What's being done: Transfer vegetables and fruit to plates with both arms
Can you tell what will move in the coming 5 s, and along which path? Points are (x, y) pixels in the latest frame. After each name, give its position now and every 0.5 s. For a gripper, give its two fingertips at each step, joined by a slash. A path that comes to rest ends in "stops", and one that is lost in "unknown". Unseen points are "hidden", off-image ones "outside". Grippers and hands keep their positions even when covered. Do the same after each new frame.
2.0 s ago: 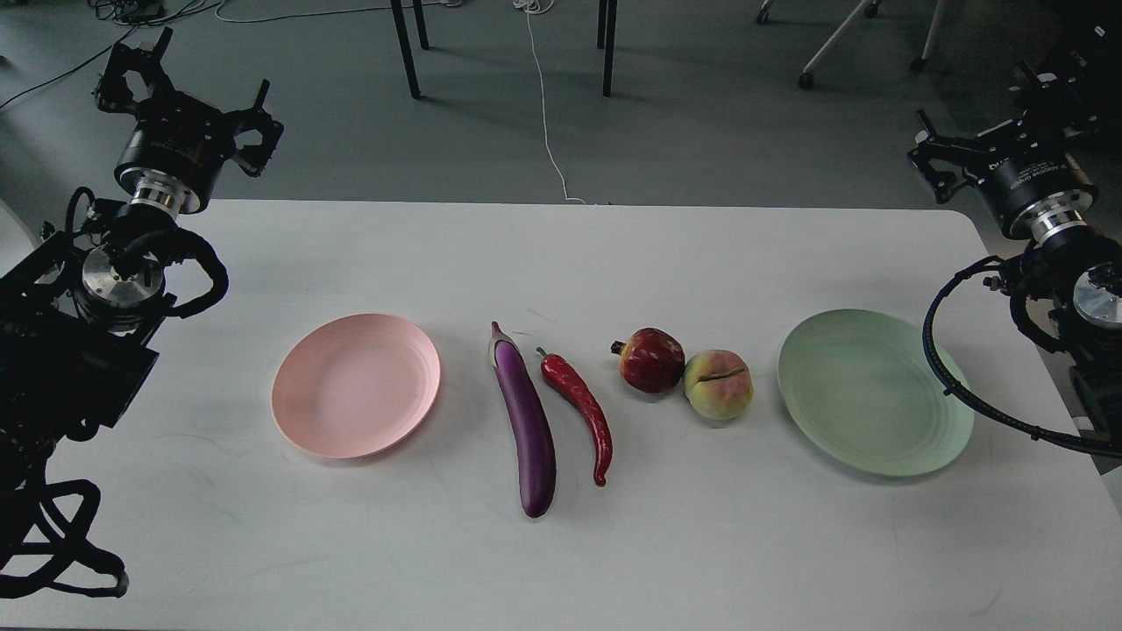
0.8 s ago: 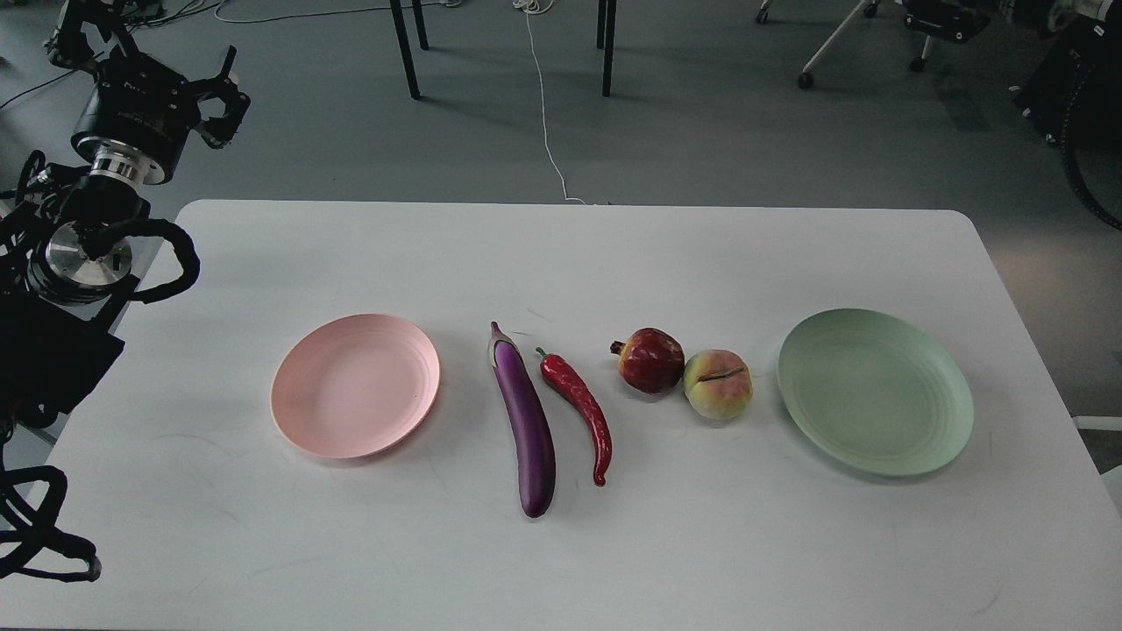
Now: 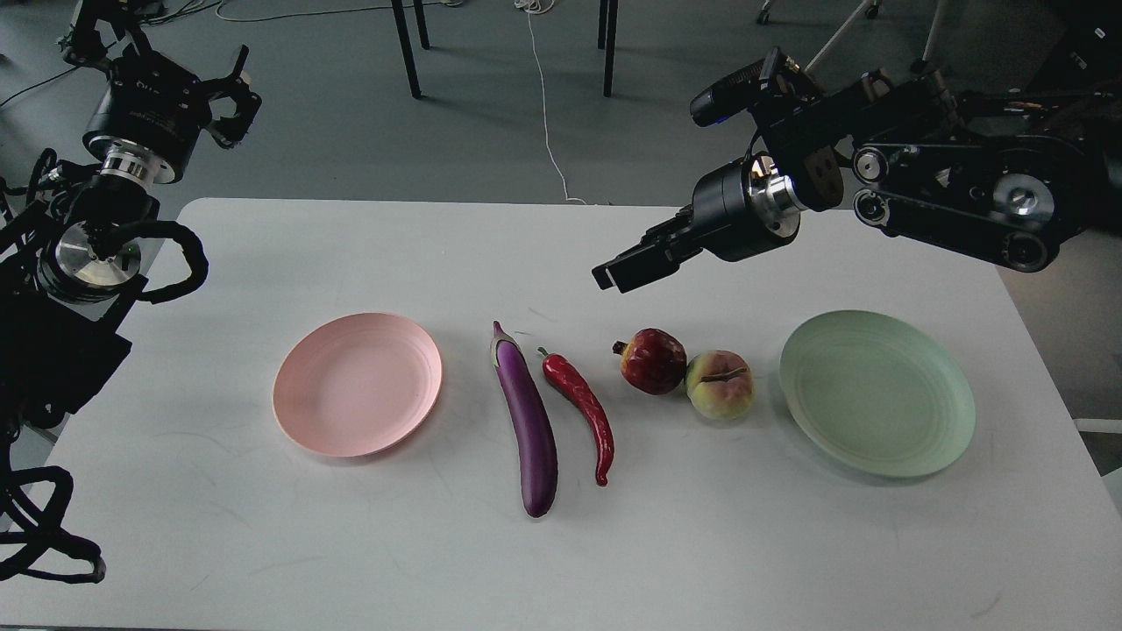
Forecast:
yellow-pink peach: (719, 384) (719, 384) (719, 382) (758, 303) (838, 305) (918, 397) (924, 424) (926, 420) stops
robot's left gripper: outside/(241, 44) outside/(208, 45) outside/(225, 54) (129, 2)/(221, 62) outside/(217, 59) outside/(209, 56) outside/(215, 50) outside/(199, 45) outside/(192, 47) stops
robot's right gripper: (600, 286)/(650, 250) (692, 391)/(728, 344) (702, 404)/(737, 362) (702, 378)/(724, 351) (848, 319)/(884, 297) (892, 413)/(949, 388) (868, 340)/(925, 318) (673, 307)/(721, 278) (587, 358)/(632, 321) (600, 362)/(643, 319) (629, 384)/(660, 350)

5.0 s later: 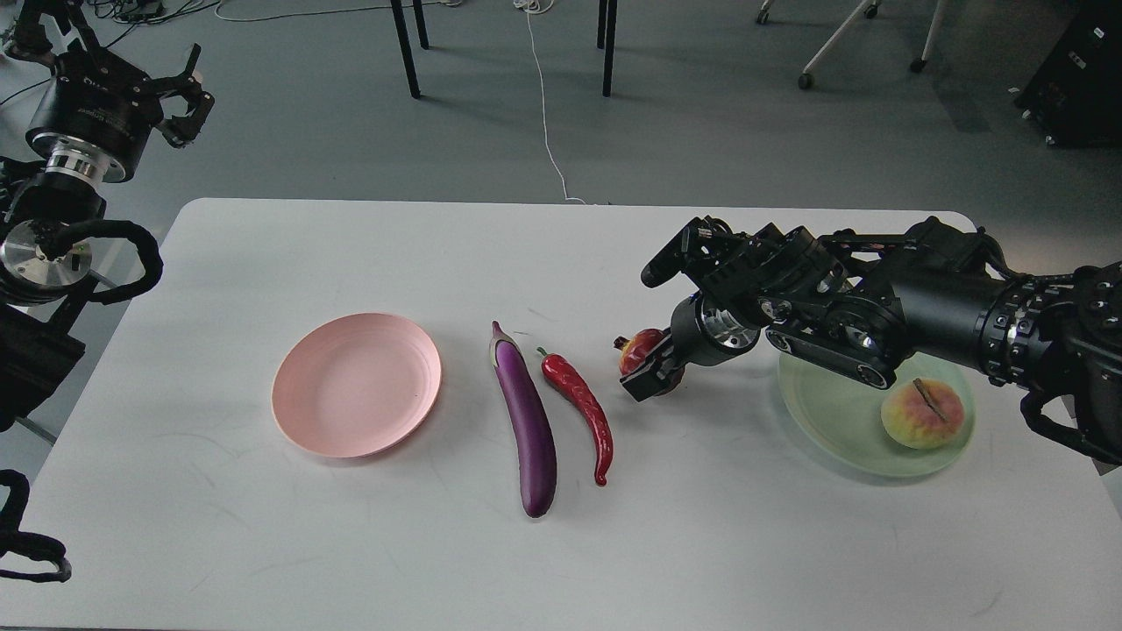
dark red pomegranate: (650, 359) (657, 342) (756, 324) (867, 360) (884, 372) stops
robot's left gripper: outside/(192, 40) outside/(187, 25) outside/(179, 21) outside/(185, 22) outside/(188, 7) outside/(207, 14) (390, 56)/(393, 133) (512, 295)/(462, 290) (521, 408)/(476, 356) (556, 414)/(511, 368) (537, 404)/(490, 366)
robot's right gripper: (629, 384)/(659, 352) (640, 359)/(666, 332) (779, 317)/(810, 294) (863, 386)/(904, 364) (862, 377)/(917, 349) (809, 134)/(851, 163) outside/(885, 80) outside/(1028, 146) outside/(1036, 244) outside/(1037, 250) outside/(1041, 255)

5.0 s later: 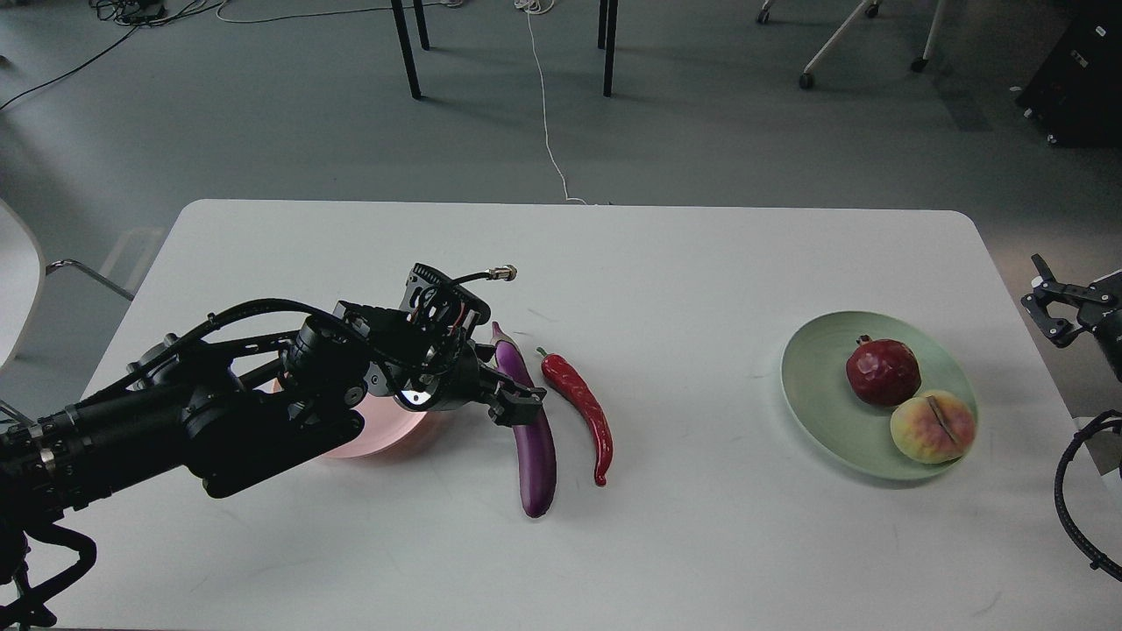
long purple eggplant: (526, 421) (526, 421) (528, 421) (526, 408) (524, 395) (506, 374) (381, 358) (349, 370) (342, 382) stops
robot's left gripper: (538, 404)/(491, 366) (537, 419)/(488, 384) (529, 426)/(494, 401) (516, 413)/(509, 408) (525, 412)/(520, 408) (515, 379)/(510, 375) (384, 346)/(376, 341) (358, 376)/(321, 358) (410, 343)/(362, 319) (628, 350)/(581, 314) (601, 414)/(557, 378)
robot's right gripper: outside/(1041, 254) outside/(1036, 261) (1116, 221)/(1024, 264) (1118, 223)/(1026, 266) (1119, 224)/(1028, 267) outside/(1033, 269) (1120, 225)/(1030, 268) (1119, 225)/(1027, 267) (1119, 225)/(1027, 268) outside/(1031, 266) outside/(1041, 258)

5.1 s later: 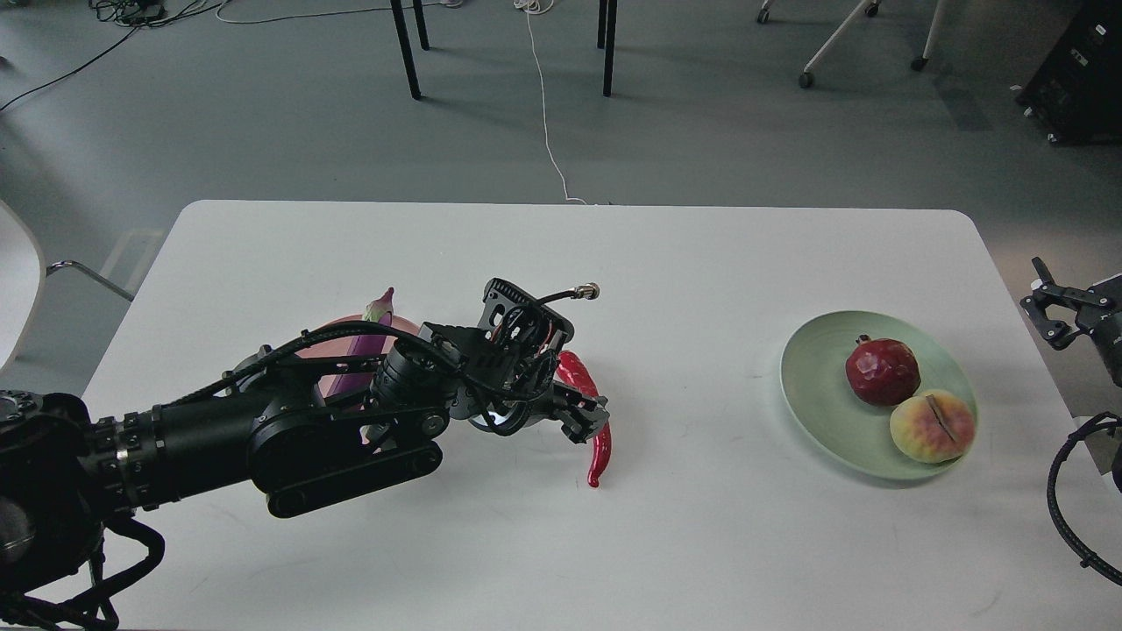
red chili pepper: (591, 410) (591, 410) (594, 414) (599, 420) (601, 421) (593, 407) (587, 395) (566, 376) (442, 336) (389, 372) (398, 385)
robot's left gripper: (598, 412)/(554, 377) (598, 421)/(554, 387) (608, 430)/(562, 395) (622, 431)/(574, 394) (628, 443)/(580, 405) (614, 440)/(577, 410) (592, 421)/(579, 411) (586, 409)/(578, 404) (425, 360)/(414, 354) (393, 406)/(354, 386) (398, 344)/(334, 322)
robot's right gripper: outside/(1041, 258) outside/(1053, 256) outside/(1057, 256) outside/(1066, 262) outside/(1066, 265) outside/(1065, 266) outside/(1066, 267) outside/(1066, 267) outside/(1079, 265) outside/(1097, 260) outside/(1098, 260)

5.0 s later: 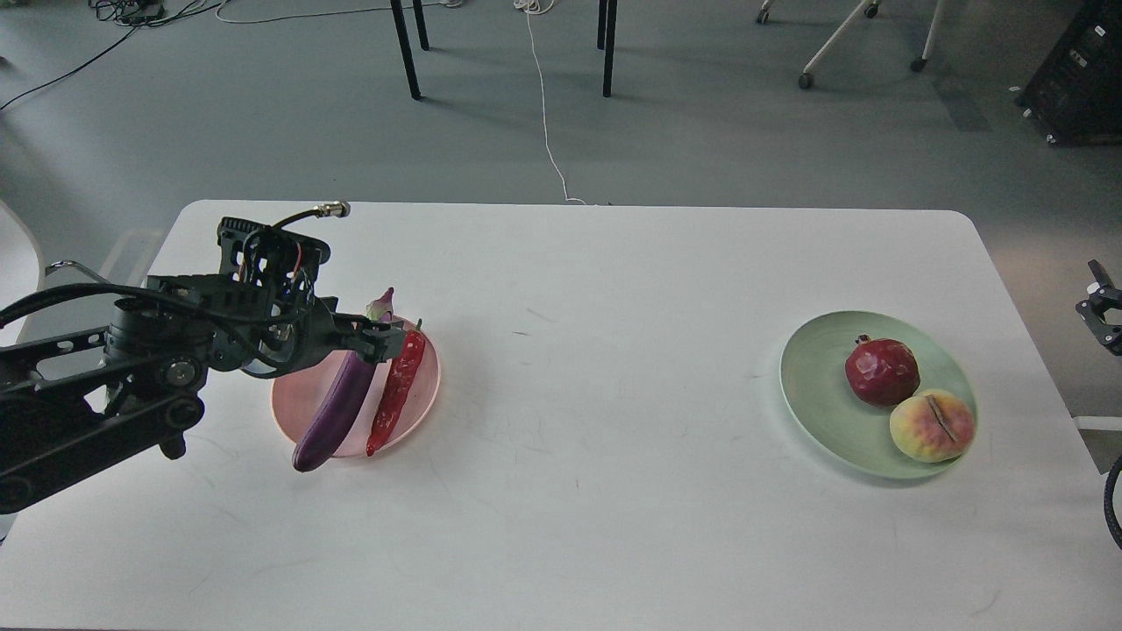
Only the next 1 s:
robot's left gripper: (397, 333)/(331, 311) (398, 147)/(360, 200) (323, 3)/(362, 83)
robot's right gripper: outside/(1098, 260) outside outside/(1024, 116)

